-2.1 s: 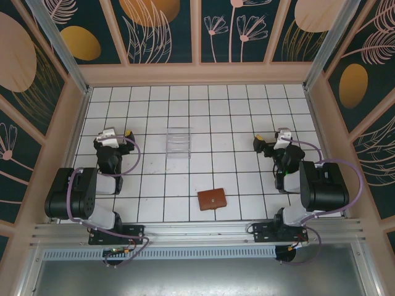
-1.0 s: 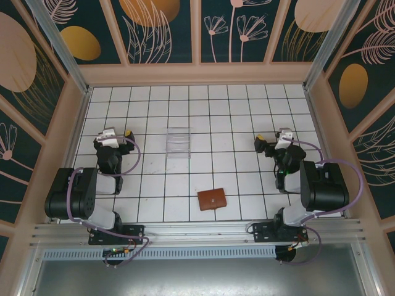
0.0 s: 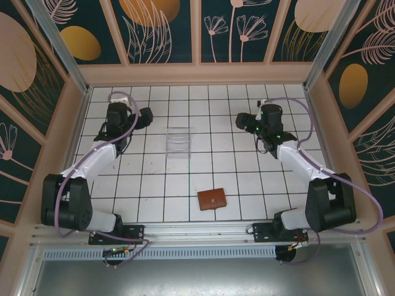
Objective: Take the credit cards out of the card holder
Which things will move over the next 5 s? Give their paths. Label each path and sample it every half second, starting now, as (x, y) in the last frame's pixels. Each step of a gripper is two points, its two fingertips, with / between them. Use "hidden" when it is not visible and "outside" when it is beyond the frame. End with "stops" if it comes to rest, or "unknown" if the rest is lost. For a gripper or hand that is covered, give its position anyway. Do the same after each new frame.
clear plastic tray: (178, 142) (178, 142) (179, 142) (186, 140) (195, 137) stops
brown leather card holder: (212, 199) (212, 199) (212, 199) (212, 199) (212, 199) (212, 199) (212, 199) (212, 199) (208, 196) (200, 189) (194, 189)
robot's left gripper: (128, 110)/(146, 105) (159, 131)/(171, 128) (166, 138)/(175, 136) (175, 135)/(182, 133) (185, 131)/(192, 129) (185, 129)/(193, 127) (181, 124)/(189, 123) (188, 135)/(196, 134) (186, 135)/(194, 135) (179, 139)/(188, 140) (171, 147)/(180, 147)
robot's right gripper: (239, 117)/(255, 120) (207, 129)/(219, 131) (186, 136)/(195, 138) (188, 132)/(196, 135) (198, 129)/(206, 132) (202, 129)/(212, 132) (205, 145)/(218, 147) (197, 201)/(212, 202) (201, 203)/(217, 207) (195, 185)/(208, 188) (192, 186)/(202, 187)

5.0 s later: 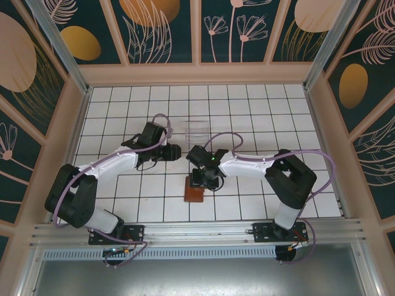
brown leather card holder: (194, 189) (192, 184) (189, 179) (186, 175) stops
robot's left gripper: (171, 147)/(180, 147) (171, 156)/(178, 155) (179, 161)/(182, 160) (182, 166)/(183, 166) stops
robot's right gripper: (192, 186)/(202, 187) (187, 172)/(195, 174) (190, 168)/(200, 166) (189, 171)/(192, 165) (187, 178)/(188, 170) (188, 173)/(188, 171) (190, 169)/(190, 169) (185, 163)/(192, 162) (186, 169)/(198, 170) (185, 170)/(199, 171) (188, 170)/(195, 170)

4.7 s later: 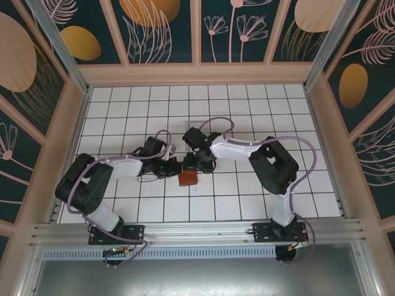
brown leather card holder: (188, 173) (188, 173) (189, 172) (189, 171) (189, 171) (189, 171) (188, 170) (186, 170) (182, 169) stops
robot's left gripper: (183, 167)/(183, 167) (183, 167)/(183, 167) (184, 167)/(184, 167) (184, 166)/(185, 166) (184, 165)/(184, 165) (183, 165)/(183, 165) (181, 165)/(182, 165) (169, 162)/(179, 160) (172, 159)/(185, 156) (171, 162)/(184, 158) (165, 160)/(178, 157)
robot's right gripper: (186, 171)/(198, 171) (189, 170)/(195, 170) (191, 168)/(196, 168) (203, 166)/(209, 166) (197, 165)/(209, 165) (194, 168)/(204, 168) (201, 166)/(201, 166) (194, 164)/(194, 164) (187, 161)/(187, 161) (187, 161)/(187, 161) (190, 160)/(190, 160)

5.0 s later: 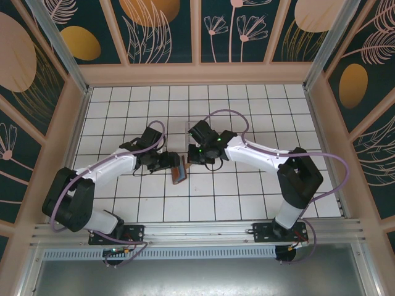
robot's left gripper: (165, 160)/(178, 157) (159, 160)/(172, 158) (154, 160)/(164, 159) (152, 158)/(162, 156) (161, 158)/(168, 157) (168, 162)/(176, 160) (170, 164)/(178, 163) stops
robot's right gripper: (190, 160)/(190, 160) (196, 162)/(196, 162) (191, 158)/(191, 158) (177, 154)/(178, 154) (180, 155)/(181, 155) (198, 159)/(198, 159) (211, 167)/(212, 167) (202, 150)/(209, 150) (179, 146)/(185, 147) (180, 155)/(186, 156) (192, 162)/(199, 163)

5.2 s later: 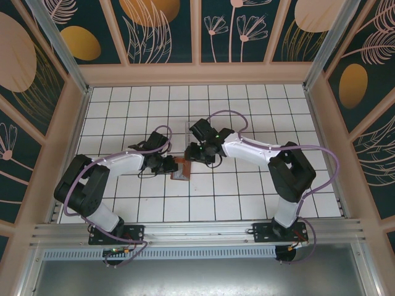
brown leather card holder: (181, 168) (181, 168) (187, 169) (190, 176) (193, 177) (194, 177) stops
robot's left gripper: (173, 164)/(177, 163) (172, 164)/(177, 163) (172, 164)/(177, 163) (169, 169)/(176, 168) (172, 165)/(182, 164) (169, 171)/(179, 170) (169, 171)/(177, 170) (170, 169)/(177, 168) (179, 156)/(185, 155) (179, 165)/(184, 164) (182, 166)/(185, 166)
robot's right gripper: (187, 159)/(196, 160) (181, 155)/(192, 157) (197, 161)/(199, 161) (200, 167)/(201, 167) (203, 169)/(205, 168) (207, 169)/(216, 167) (211, 169)/(220, 167) (213, 167)/(223, 166) (207, 154)/(217, 153) (188, 161)/(196, 162) (202, 173)/(205, 173)

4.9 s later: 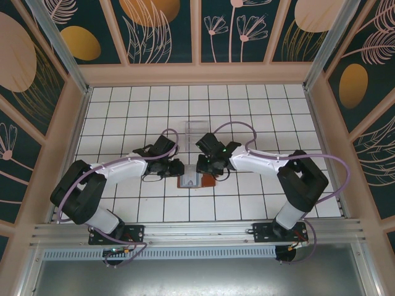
robot's right gripper: (198, 170)/(203, 171) (205, 176)/(206, 176) (202, 174)/(204, 174) (197, 170)/(200, 171) (195, 172)/(198, 173) (194, 173)/(197, 174) (193, 172)/(196, 173) (190, 172)/(194, 173) (189, 172)/(194, 173) (191, 172)/(196, 172) (194, 171)/(199, 172)

